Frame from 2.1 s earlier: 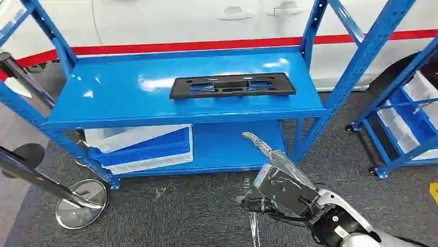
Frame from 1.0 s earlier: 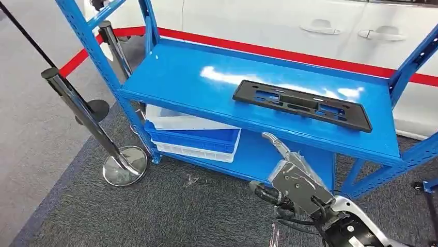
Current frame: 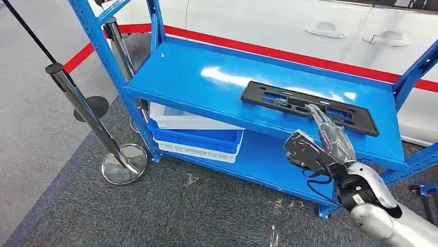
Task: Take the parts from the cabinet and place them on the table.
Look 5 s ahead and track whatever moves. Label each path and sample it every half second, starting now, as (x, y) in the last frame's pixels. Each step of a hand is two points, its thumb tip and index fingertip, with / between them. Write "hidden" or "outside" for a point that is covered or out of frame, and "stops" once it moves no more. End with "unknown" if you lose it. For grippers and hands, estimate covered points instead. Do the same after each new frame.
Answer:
black license plate holder: (309, 108) (309, 108) (309, 108) (309, 108) (315, 113) (311, 118) (316, 126) (319, 136) (323, 145) (322, 151) (325, 149)
right five-fingered robot hand: (289, 154)/(306, 105) (294, 156)/(308, 109) (298, 159)/(308, 115) (296, 161)/(309, 116) (298, 163)/(312, 119) (295, 159)/(310, 115) (292, 155)/(309, 114) (293, 154)/(311, 113) (295, 158)/(312, 119) (300, 172)/(312, 136) (312, 166)/(325, 127)

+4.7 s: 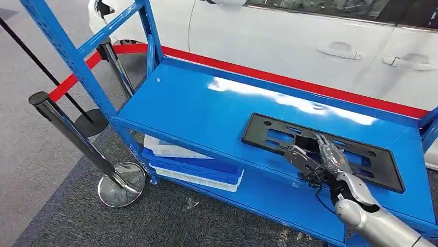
black license plate holder: (322, 151) (327, 148) (325, 148) (323, 148) (317, 149) (301, 136) (295, 117) (295, 115) (295, 116) (291, 115) (291, 117)
right five-fingered robot hand: (303, 171)/(315, 134) (318, 162)/(332, 121) (315, 161)/(325, 131) (311, 160)/(318, 138) (305, 162)/(313, 136) (296, 152)/(303, 122) (302, 138)/(306, 102) (304, 137)/(307, 100) (305, 138)/(307, 101) (302, 137)/(304, 100) (303, 140)/(305, 103)

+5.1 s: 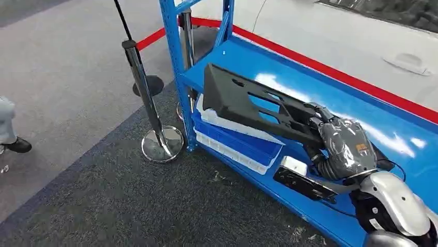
black license plate holder: (291, 118) (280, 114) (269, 109) (260, 105) (254, 102) (250, 100) (253, 106) (269, 122) (283, 134) (286, 147) (291, 153)
right five-fingered robot hand: (304, 141)/(306, 104) (297, 138)/(295, 99) (290, 135)/(284, 93) (283, 132)/(275, 88) (274, 129)/(269, 89) (269, 127)/(265, 89) (274, 130)/(270, 92) (288, 146)/(283, 110) (302, 160)/(294, 117) (310, 173)/(293, 124) (315, 180)/(295, 129)

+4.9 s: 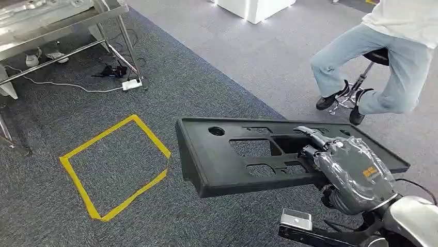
black license plate holder: (291, 152) (294, 158) (297, 166) (300, 163) (306, 161) (320, 160) (324, 152) (325, 152) (325, 154) (334, 157) (348, 158)
right five-fingered robot hand: (315, 179)/(295, 128) (315, 183)/(296, 133) (318, 190)/(296, 143) (321, 188)/(301, 140) (328, 186)/(307, 139) (341, 185)/(320, 137) (344, 178)/(325, 130) (348, 179)/(328, 131) (348, 181)/(328, 133) (356, 186)/(339, 139) (368, 188)/(354, 142)

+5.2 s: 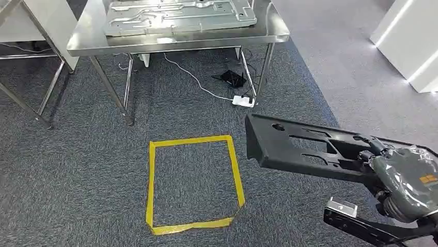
black license plate holder: (348, 154) (337, 151) (346, 126) (393, 91) (404, 44) (356, 13) (296, 25) (268, 55) (253, 66) (245, 62) (241, 66)
right five-fingered robot hand: (369, 184)/(354, 137) (359, 181)/(344, 136) (369, 158)/(352, 107) (408, 117)/(402, 76) (416, 71)/(409, 32) (362, 38)/(355, 2) (301, 45)/(299, 12) (274, 69)/(266, 42) (258, 78)/(250, 51) (251, 74)/(242, 47) (246, 77)/(237, 50)

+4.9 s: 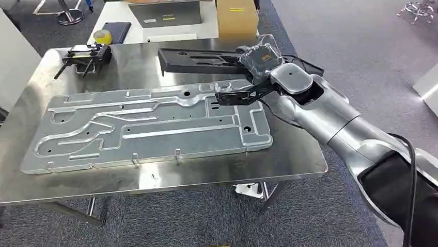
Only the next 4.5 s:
black license plate holder: (241, 64) (240, 73) (231, 72) (235, 75) (237, 86) (235, 107) (226, 114) (222, 107) (244, 92) (239, 83)
right five-fingered robot hand: (247, 76)/(237, 48) (244, 83)/(234, 59) (237, 82)/(227, 57) (240, 85)/(230, 61) (241, 92)/(230, 63) (237, 110)/(224, 78) (244, 102)/(236, 70) (260, 75)/(260, 34) (264, 69)/(263, 22) (261, 66)/(264, 16)

